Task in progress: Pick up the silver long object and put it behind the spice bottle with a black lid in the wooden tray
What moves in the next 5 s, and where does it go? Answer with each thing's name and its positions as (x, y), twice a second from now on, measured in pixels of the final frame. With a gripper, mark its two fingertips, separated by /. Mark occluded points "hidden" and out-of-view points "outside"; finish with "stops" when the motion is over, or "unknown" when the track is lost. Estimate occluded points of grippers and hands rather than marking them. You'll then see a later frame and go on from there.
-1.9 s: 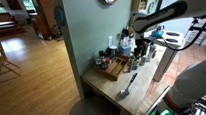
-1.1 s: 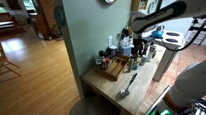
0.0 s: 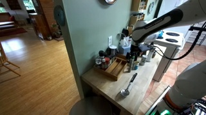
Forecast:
long silver cylindrical grinder: (130, 66) (130, 66) (130, 65) (133, 63) (127, 57) (121, 51) (114, 46) (108, 46) (109, 47) (109, 50) (110, 53)
gripper: (135, 61)/(128, 63) (133, 62)/(129, 64) (132, 62)/(130, 63) (135, 58)/(133, 59) (136, 49)/(134, 50) (129, 44)/(127, 45) (117, 40)/(115, 40) (110, 40)/(108, 40) (111, 40)/(108, 41) (111, 44)/(109, 44) (112, 47)/(110, 47)

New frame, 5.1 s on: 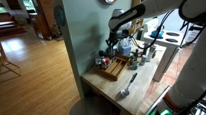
long silver cylindrical grinder: (110, 54) (109, 56) (109, 57) (108, 56) (108, 55) (108, 55) (108, 55) (107, 57) stops
gripper: (112, 48)/(110, 48) (111, 50)/(109, 51) (110, 51)/(108, 52) (109, 51)/(107, 51) (109, 50)/(106, 51) (109, 50)/(107, 50) (109, 50)/(106, 50) (109, 52)/(106, 52) (109, 53)/(106, 54) (111, 52)/(104, 53) (112, 49)/(105, 51)

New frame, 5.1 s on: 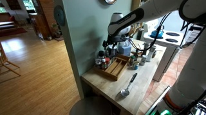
gripper: (112, 48)/(105, 50) (112, 47)/(105, 48) (108, 47)/(104, 48) (104, 50)/(104, 50) (103, 51)/(103, 51) (102, 52)/(102, 52) (103, 51)/(103, 51) (105, 52)/(105, 52) (105, 53)/(105, 53) (105, 49)/(105, 49) (115, 47)/(114, 48)

